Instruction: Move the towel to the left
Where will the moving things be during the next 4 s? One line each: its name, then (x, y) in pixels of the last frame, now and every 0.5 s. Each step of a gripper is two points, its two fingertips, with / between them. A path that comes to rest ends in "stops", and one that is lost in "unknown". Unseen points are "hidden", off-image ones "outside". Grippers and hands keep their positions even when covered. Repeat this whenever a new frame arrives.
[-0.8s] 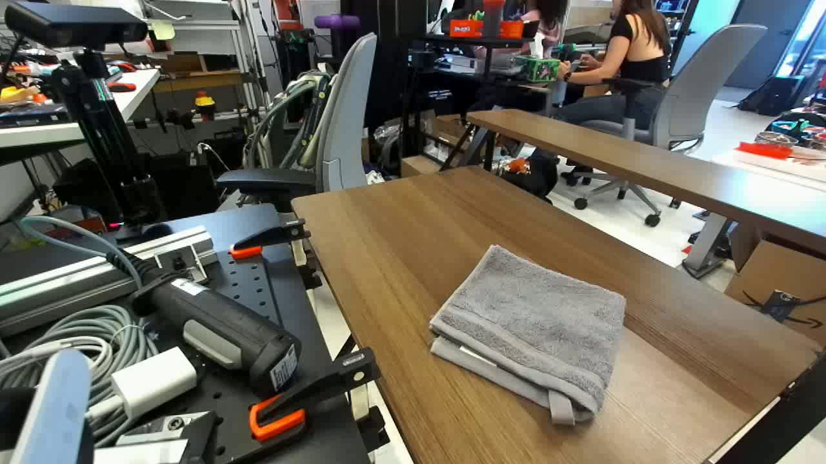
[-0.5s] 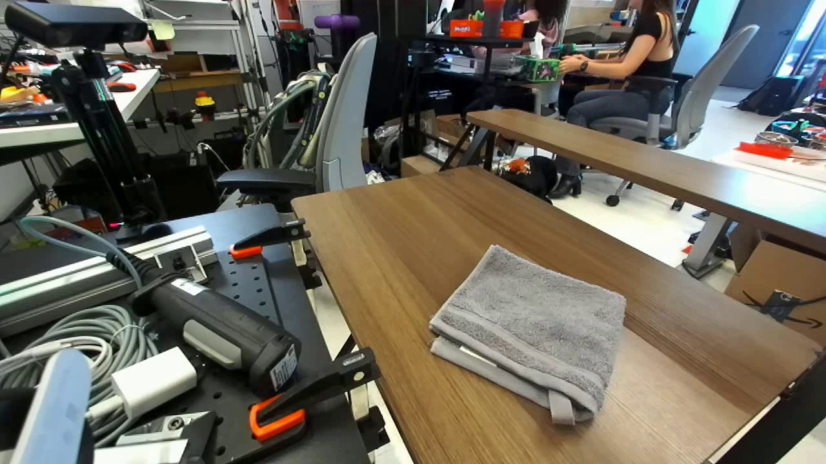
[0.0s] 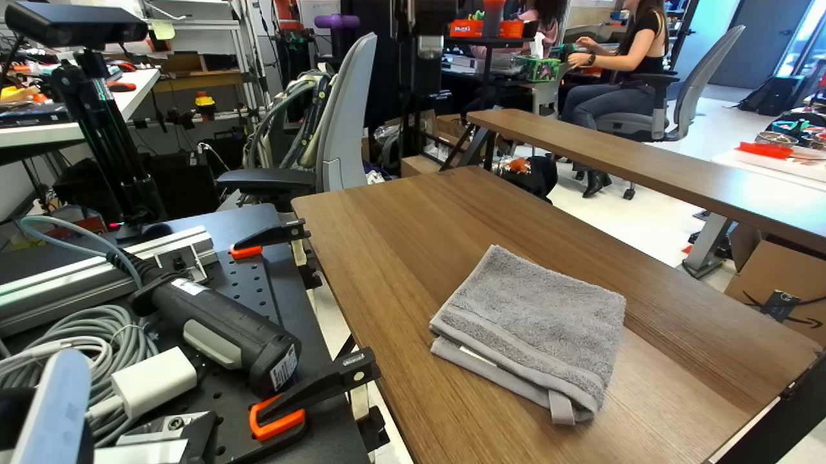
gray folded towel: (532, 331) (532, 331) (528, 322) (524, 313) (517, 298) (483, 249) (468, 219) (472, 208) (479, 205)
gripper: (427, 92)/(412, 86) (497, 196)/(478, 171) (559, 309)/(539, 259) (538, 368)/(530, 312) (520, 341)/(513, 295) (482, 292)/(481, 260) (461, 251)/(465, 226) (469, 227)/(475, 205) unknown

